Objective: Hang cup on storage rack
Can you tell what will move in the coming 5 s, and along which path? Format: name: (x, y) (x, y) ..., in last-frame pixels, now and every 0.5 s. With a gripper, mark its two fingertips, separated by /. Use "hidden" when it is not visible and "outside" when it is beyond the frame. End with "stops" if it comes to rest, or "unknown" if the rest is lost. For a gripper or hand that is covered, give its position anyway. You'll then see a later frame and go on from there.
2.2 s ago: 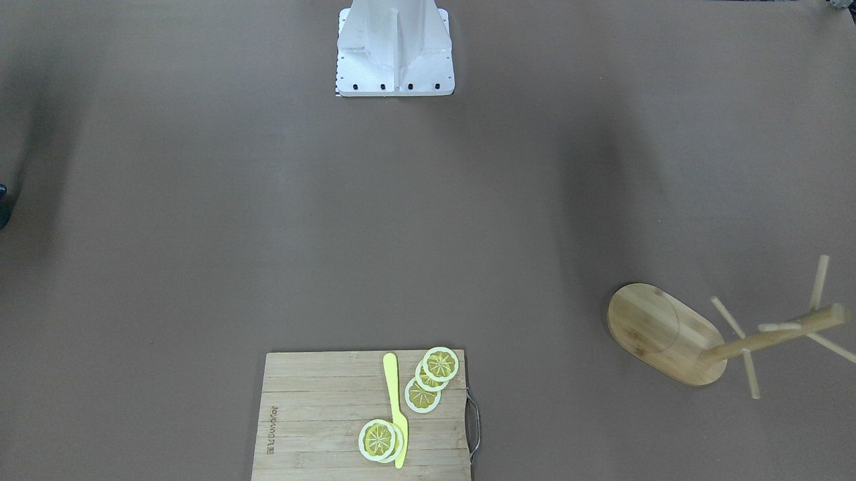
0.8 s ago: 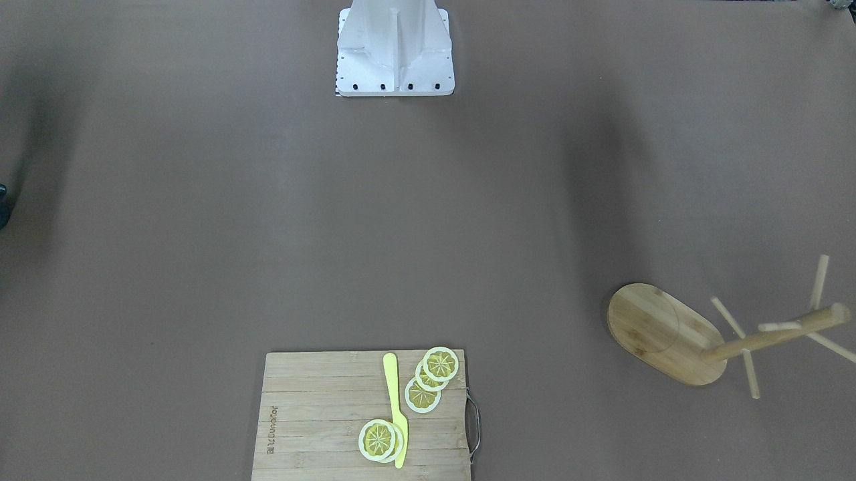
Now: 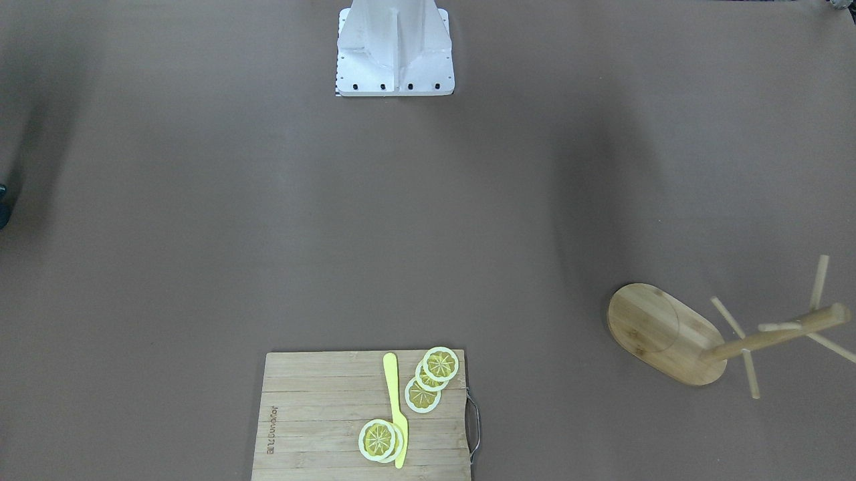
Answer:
blue mug with yellow interior: (1, 207) (1, 207) (1, 207) (1, 210) (1, 224) (1, 245) (9, 270) (105, 268) (200, 266) (284, 262) (335, 255)
robot's right gripper: outside outside outside outside outside outside outside (34, 282)/(32, 281) (156, 268)/(155, 267) (270, 239)/(269, 238) (350, 228)/(349, 226)

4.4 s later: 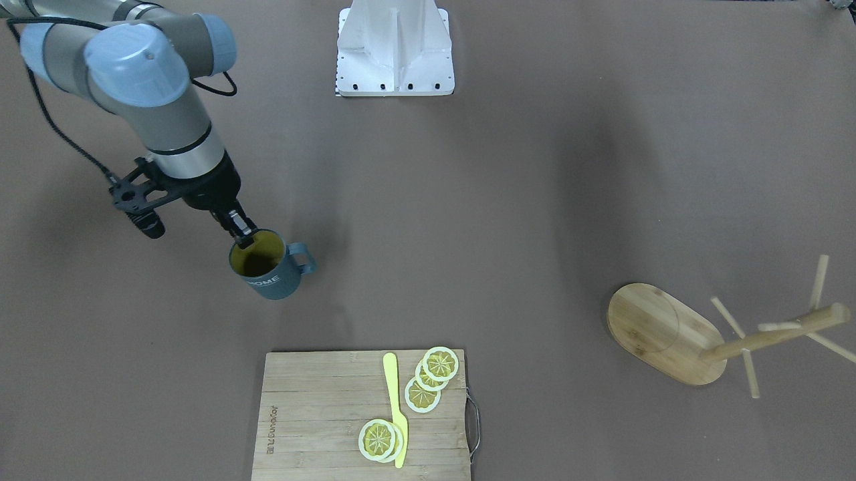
blue mug with yellow interior: (269, 265) (321, 257) (372, 249) (396, 243) (397, 239) stops
robot's left gripper: outside outside outside outside outside outside outside outside outside outside (841, 181)/(784, 146)
robot's right gripper: (243, 248)/(242, 246) (329, 226)/(328, 225) (380, 228)/(379, 226) (390, 216)/(389, 214) (391, 215)/(390, 211) (399, 220)/(387, 185) (371, 215)/(344, 176) (263, 221)/(222, 189) (132, 238)/(74, 218) outside outside

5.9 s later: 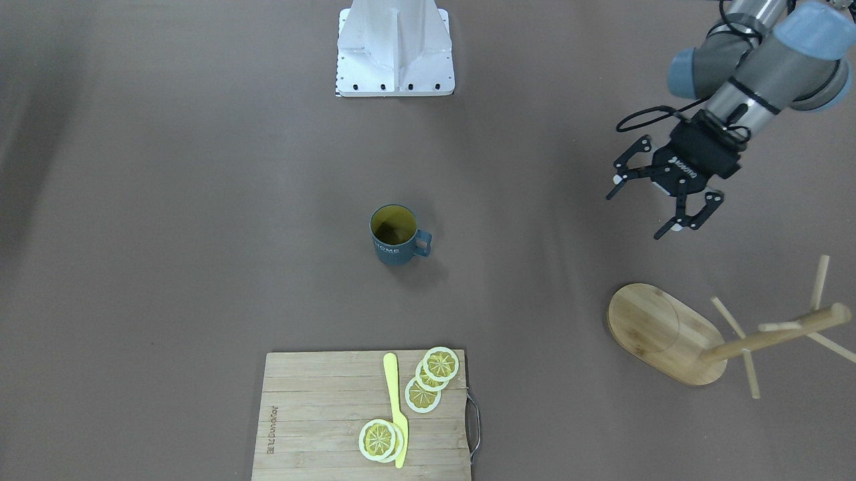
robot's left gripper: (654, 236)/(610, 200) (557, 255)/(518, 221) (479, 242)/(444, 213) (458, 245)/(431, 223) (446, 253)/(425, 237) (440, 261)/(420, 246) (435, 261)/(421, 250) (428, 258)/(420, 252) stops

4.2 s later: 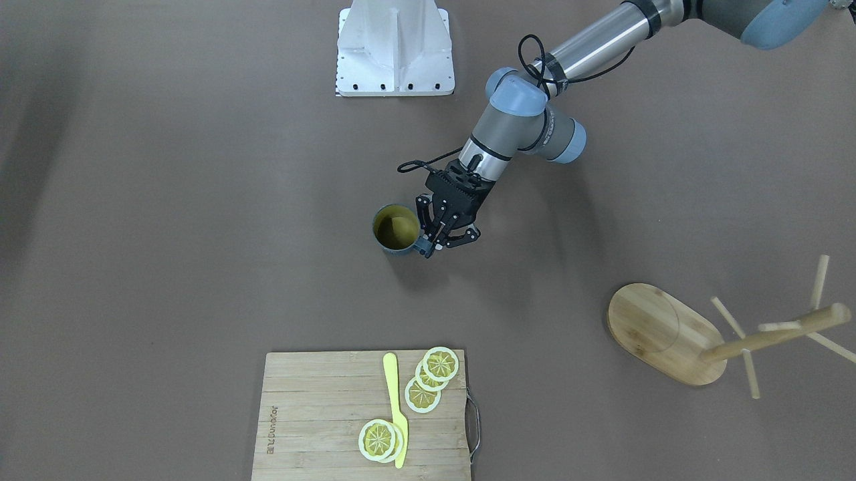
blue mug with yellow interior: (399, 230) (400, 235) (405, 242) (449, 260) (493, 277) (567, 299) (658, 325) (699, 328) (722, 323) (744, 318) (751, 317)
robot's left gripper: (425, 256)/(422, 254) (423, 256)/(421, 255) (421, 256)/(419, 255) (423, 256)/(421, 255) (449, 267)/(449, 267) (534, 298)/(536, 299) (604, 317)/(608, 319) (657, 323)/(661, 325) (677, 315)/(681, 316) (688, 309)/(692, 310) (691, 310)/(695, 310)

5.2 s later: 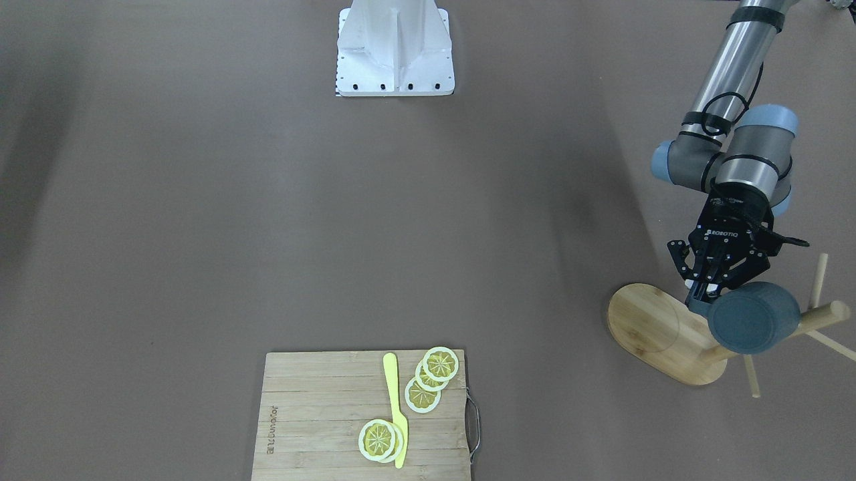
blue mug with yellow interior: (752, 317) (753, 329) (754, 339) stops
robot's left gripper: (692, 310)/(696, 310) (691, 310)/(697, 312) (670, 298)/(722, 310) (668, 273)/(737, 285) (684, 230)/(758, 237) (704, 181)/(780, 182) (680, 167)/(740, 154) (667, 154)/(706, 124) (688, 143)/(706, 99) (708, 146)/(704, 95) (748, 147)/(718, 99)

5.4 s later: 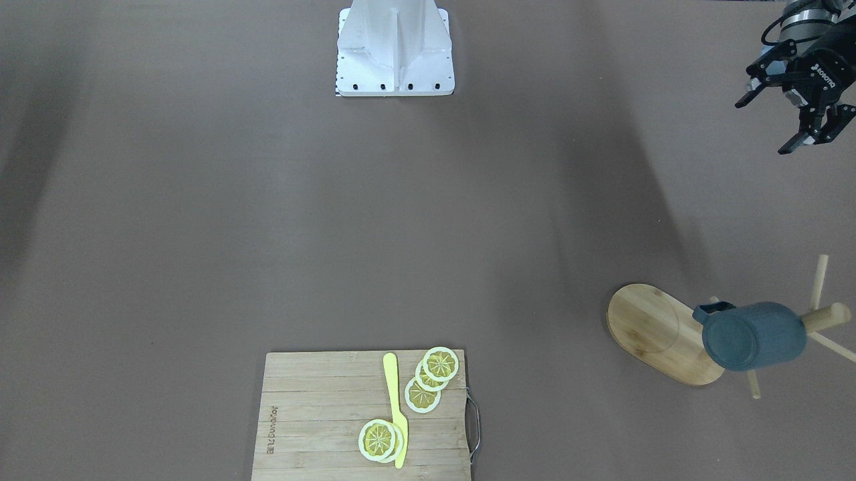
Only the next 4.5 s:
robot's left gripper: (781, 152)/(741, 109) (839, 170)/(786, 134) outside/(841, 166) outside outside outside outside outside outside outside/(852, 136)

